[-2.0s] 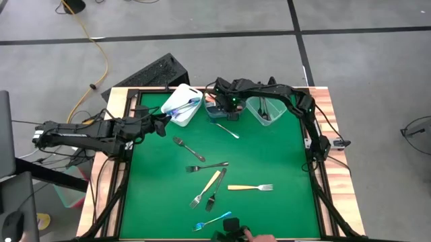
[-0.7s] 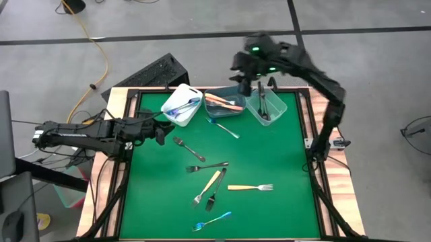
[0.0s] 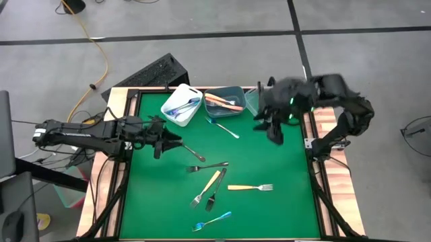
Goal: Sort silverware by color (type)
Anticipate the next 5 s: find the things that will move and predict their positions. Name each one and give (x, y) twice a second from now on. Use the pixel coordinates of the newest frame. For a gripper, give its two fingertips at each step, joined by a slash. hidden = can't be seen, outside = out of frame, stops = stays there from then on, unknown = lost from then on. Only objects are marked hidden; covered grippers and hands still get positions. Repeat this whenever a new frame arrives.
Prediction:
black metal fork: (189, 149) (189, 149) (189, 149) (189, 149) (189, 149) (189, 149) (189, 149) (190, 149) (188, 147) (185, 143) (189, 133)
robot's left gripper: (181, 139)/(181, 143) (180, 144)/(180, 149) (177, 143)/(178, 148) (171, 138)/(172, 143) (167, 132)/(169, 137) (167, 132)/(169, 136) stops
robot's right gripper: (253, 130)/(254, 120) (228, 156)/(229, 145) (198, 152)/(200, 143) (189, 156)/(192, 148) (183, 146)/(187, 139) (187, 152)/(191, 146) (192, 150)/(193, 148) (193, 152)/(193, 151) (187, 150)/(187, 150) (185, 141)/(185, 141) (188, 130)/(188, 130)

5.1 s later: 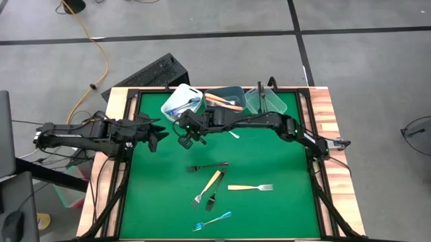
black metal fork: (189, 131) (196, 132) (192, 127) (187, 123) (187, 123) (191, 112) (204, 98) (209, 79) (238, 68) (267, 70) (267, 89)
robot's left gripper: (165, 129)/(168, 133) (164, 129)/(167, 132) (164, 134)/(167, 137) (159, 144)/(161, 149) (159, 143)/(161, 148) (158, 137)/(162, 140) (157, 127)/(162, 130) (161, 114)/(165, 117) (157, 103)/(162, 105) (162, 104)/(167, 106) (166, 101)/(170, 103)
robot's right gripper: (188, 129)/(188, 129) (193, 131)/(193, 130) (191, 126)/(192, 126) (187, 123)/(188, 123) (187, 123)/(188, 123) (189, 112)/(190, 112) (199, 91)/(199, 90) (209, 83)/(209, 83) (239, 69)/(239, 69) (267, 72)/(267, 71) (267, 95)/(267, 95)

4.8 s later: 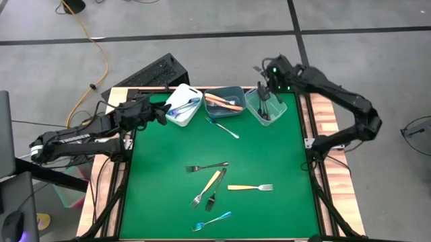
black metal fork: (267, 83) (267, 96) (270, 100) (271, 100) (270, 102) (267, 102) (266, 103) (265, 104) (266, 108) stops
robot's right gripper: (267, 86)/(267, 85) (266, 101)/(266, 101) (267, 103)/(268, 102) (271, 102)/(271, 101) (269, 103)/(270, 103) (267, 102)/(267, 102) (264, 105)/(265, 105) (264, 105)/(265, 105) (263, 107)/(264, 104) (263, 107)/(264, 103) (253, 92)/(254, 87)

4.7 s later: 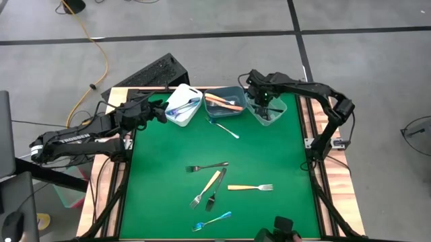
robot's left gripper: (162, 100)/(168, 102) (165, 102)/(169, 103) (168, 100)/(172, 102) (165, 96)/(169, 99) (163, 94)/(167, 97) (164, 95)/(167, 99) (165, 96)/(168, 100) (166, 96)/(169, 100) (166, 94)/(169, 97) (173, 101)/(176, 104) (168, 104)/(170, 108)
robot's right gripper: (261, 103)/(262, 99) (247, 81)/(249, 77) (243, 69)/(245, 64) (237, 76)/(238, 70) (248, 79)/(250, 73) (264, 76)/(266, 70) (238, 96)/(238, 89) (227, 118)/(227, 111) (258, 123)/(257, 116) (263, 126)/(263, 121) (249, 134)/(248, 129)

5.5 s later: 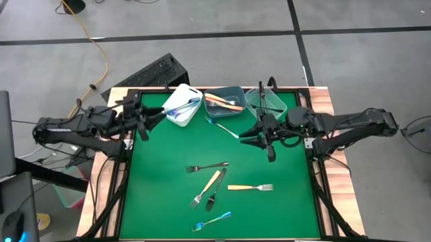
robot's left gripper: (164, 109)/(166, 113) (168, 115)/(170, 120) (163, 114)/(164, 121) (159, 118)/(160, 123) (162, 121)/(162, 126) (163, 122)/(163, 127) (163, 125)/(164, 129) stops
robot's right gripper: (240, 142)/(239, 137) (247, 143)/(246, 139) (248, 144)/(247, 140) (252, 150)/(252, 146) (248, 167)/(248, 163) (238, 176)/(238, 172) (226, 172)/(225, 165) (226, 162)/(227, 152) (230, 140)/(235, 132) (221, 127)/(226, 121) (220, 132)/(224, 125)

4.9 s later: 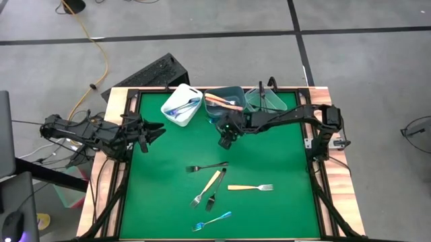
shiny blue fork: (222, 127) (222, 127) (222, 127) (222, 127) (222, 126) (222, 126) (220, 130) (213, 143) stops
robot's right gripper: (221, 133)/(225, 126) (218, 132)/(221, 125) (221, 135)/(225, 128) (219, 130)/(222, 123) (221, 131)/(224, 124) (223, 135)/(226, 130) (225, 138)/(225, 138) (218, 140)/(218, 140) (214, 137)/(214, 136) (211, 143)/(214, 134) (209, 143)/(212, 135)

